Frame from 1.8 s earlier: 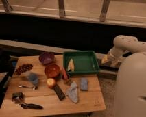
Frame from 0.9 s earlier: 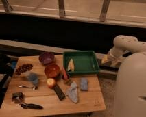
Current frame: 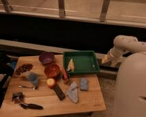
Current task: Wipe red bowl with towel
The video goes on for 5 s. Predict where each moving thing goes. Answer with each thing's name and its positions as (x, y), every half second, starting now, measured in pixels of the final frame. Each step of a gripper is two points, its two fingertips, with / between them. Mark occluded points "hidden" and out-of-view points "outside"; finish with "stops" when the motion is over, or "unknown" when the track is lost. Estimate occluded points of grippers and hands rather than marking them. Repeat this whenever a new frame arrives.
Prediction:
robot's right gripper: (103, 62)/(115, 64) (103, 61)/(115, 63) (93, 60)/(104, 60) (85, 68)/(96, 65) (79, 76)/(90, 71) (79, 76)/(89, 71) (72, 82)/(82, 77) (68, 87)/(77, 81) (68, 87)/(77, 81) (69, 90)/(78, 85) (71, 91)/(77, 87)

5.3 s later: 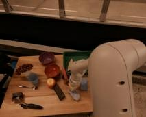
grey towel: (74, 92) (77, 88) (79, 78) (74, 68) (74, 68) (76, 67) (65, 64) (54, 62) (53, 64) (53, 65) (52, 67)
blue sponge: (84, 84) (84, 84) (85, 82) stops
robot's right gripper: (72, 90)/(75, 88) (76, 84)/(77, 84) (80, 74)/(81, 73) (74, 64)/(75, 64) (74, 63)/(75, 63) (75, 62)/(76, 62) (63, 59)/(63, 59) (54, 58)/(54, 58) (54, 59)/(54, 59) (53, 62)/(54, 62) (51, 64)/(52, 63)

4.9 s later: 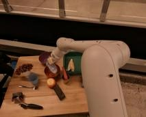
grey towel: (52, 67) (53, 68) (54, 69) (50, 69) (55, 69) (54, 67) (52, 67) (54, 67) (51, 67) (54, 68) (57, 68)
robot's right gripper: (52, 63)/(52, 62) (52, 67)/(53, 66) (54, 65)/(55, 65) (50, 66)/(50, 65) (54, 67)/(55, 67) (53, 63)/(54, 63) (50, 64)/(50, 64) (56, 63)/(57, 63) (51, 64)/(51, 63) (52, 66)/(53, 66) (58, 68)/(59, 68)

